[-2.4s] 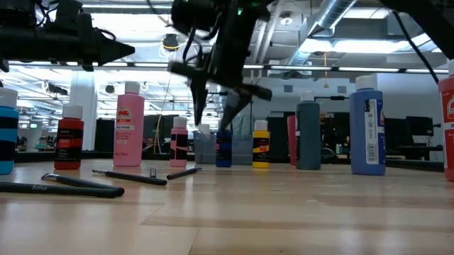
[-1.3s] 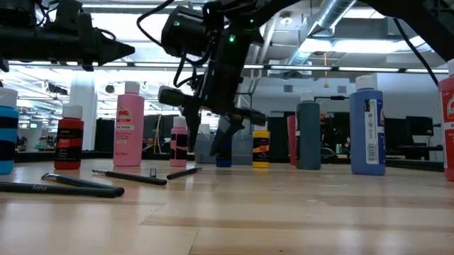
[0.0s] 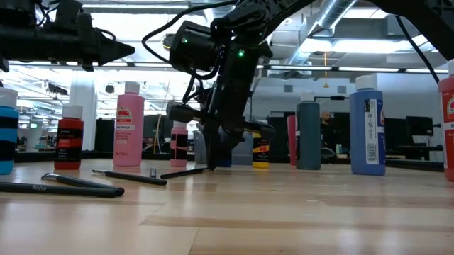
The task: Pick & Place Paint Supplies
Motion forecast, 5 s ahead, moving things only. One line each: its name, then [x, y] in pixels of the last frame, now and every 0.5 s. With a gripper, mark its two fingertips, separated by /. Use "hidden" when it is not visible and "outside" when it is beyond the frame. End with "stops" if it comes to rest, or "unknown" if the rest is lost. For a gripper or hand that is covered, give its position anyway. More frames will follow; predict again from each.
thin black paintbrush: [187, 172] [193, 174] [207, 176] [215, 178] [246, 180] [285, 182] [269, 151] [277, 82] hidden hidden hidden
slim black paintbrush: [131, 177] [122, 178] [112, 179] stops
robot's right gripper: [210, 176]/[211, 176] [233, 163]/[233, 163] [254, 162]/[261, 163] [245, 162]/[275, 164] [251, 186]/[270, 188] [260, 186]/[260, 186] [246, 141]/[246, 141] [264, 63]/[264, 63] [295, 55]/[295, 55] [294, 88]/[294, 88] [292, 94]/[294, 94]

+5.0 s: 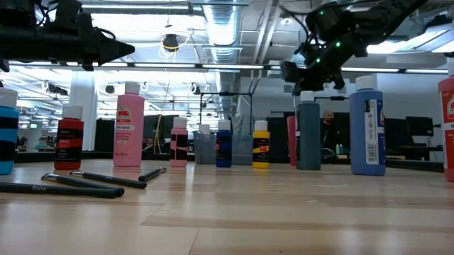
slim black paintbrush: [109, 179] [109, 179] [109, 179] [109, 179] [109, 179] [109, 179] [109, 179] [106, 179] [96, 180] [88, 181] [87, 181]
robot's right gripper: [292, 94]/[294, 94] [267, 57]/[277, 63] [210, 79]/[225, 84] [163, 116]/[187, 122] [149, 160]/[176, 164] [149, 174]/[176, 177] [171, 182]/[176, 182] [187, 170]/[187, 170] [205, 161]/[206, 161] [168, 155]/[197, 160] [159, 176]/[189, 181]

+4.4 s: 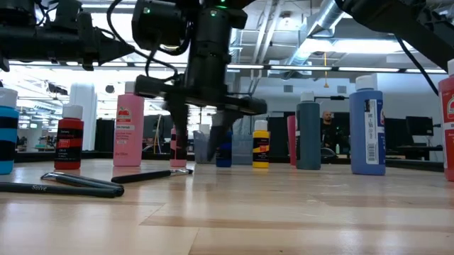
thick black paintbrush: [150, 176] [148, 177] [152, 178] [187, 177] [225, 87] [262, 73] [298, 82] hidden hidden hidden hidden
robot's left gripper: [134, 49]/[134, 49] [134, 49]/[134, 49] [134, 49]/[134, 49] [134, 49]/[134, 49] [134, 49]/[134, 49] [134, 46]/[134, 46] [133, 44]/[133, 43] [134, 35]/[134, 27] [146, 51]/[144, 38] [127, 93]/[104, 87] [116, 115]/[78, 108]
robot's right gripper: [183, 157]/[206, 160] [160, 166]/[191, 171] [181, 186]/[192, 187] [199, 175]/[199, 175] [229, 74]/[229, 74] [288, 32]/[288, 32] [307, 63]/[307, 63] [302, 86]/[302, 86] [299, 86]/[305, 84] [293, 84]/[302, 82] [295, 77]/[304, 75]

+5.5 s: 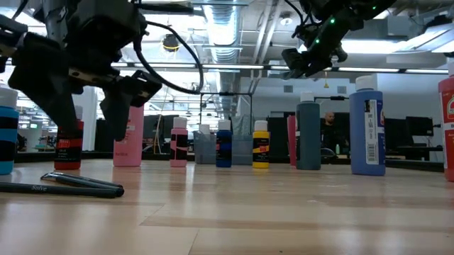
slim black paintbrush: [88, 181] [88, 181] [146, 177] [199, 175] [236, 172] [255, 172] [263, 172] stops
black paintbrush with silver ferrule: [84, 184] [84, 184] [117, 183] [151, 181] [184, 178] [198, 177] stops
robot's left gripper: [114, 139]/[70, 135] [88, 170]/[38, 173] [85, 189]/[62, 192] [136, 178]/[136, 178] [171, 171]/[167, 172] [182, 134]/[165, 136] [77, 108]/[36, 98] [60, 105]/[14, 94] [65, 106]/[26, 93] [38, 108]/outside [43, 101]/outside
robot's right gripper: [295, 77]/[304, 75] [295, 77]/[304, 75] [294, 77]/[304, 75] [294, 77]/[304, 75] [291, 77]/[300, 77] [280, 60]/[289, 64] [272, 61]/[282, 67] [275, 100]/[286, 102] [258, 128]/[282, 128] [260, 141]/[284, 139] [265, 158]/[288, 155]

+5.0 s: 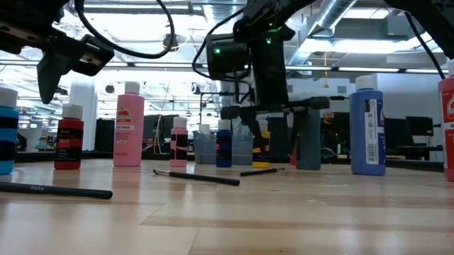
slim black paintbrush: [261, 172] [261, 172] [262, 171] [286, 133] [295, 56] [293, 68] [294, 91] [299, 96] hidden hidden hidden
robot's left gripper: [43, 101]/outside [53, 101]/[6, 94] [55, 101]/[9, 94] [66, 98]/[25, 92] [112, 72]/[86, 67] [139, 65]/[121, 60] [142, 65]/[126, 59] [147, 63]/[131, 57] [150, 24]/[138, 11] outside outside
robot's right gripper: [265, 158]/[288, 155] [271, 173]/[290, 172] [281, 176]/[282, 176] [283, 139]/[283, 139] [289, 40]/[289, 40] [296, 49]/[296, 49] [291, 75]/[291, 75] [295, 88]/[297, 88] [260, 35]/[268, 42] [202, 52]/[215, 59] [150, 112]/[169, 116]

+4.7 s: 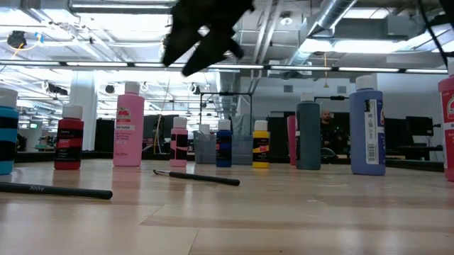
black paintbrush with silver ferrule: [198, 177] [198, 177] [198, 177] [203, 178] [208, 180] [213, 181] [213, 181] [213, 181] [212, 181] [212, 181] [225, 179]
robot's right gripper: [164, 65]/[182, 74] [147, 133]/[167, 136] [147, 146]/[167, 148] [144, 183]/[164, 182] [162, 178]/[162, 178] [180, 114]/[181, 114] [185, 137]/[207, 144] [182, 152]/[204, 158] [176, 160]/[197, 165] [180, 184]/[199, 185] [189, 183]/[204, 184]

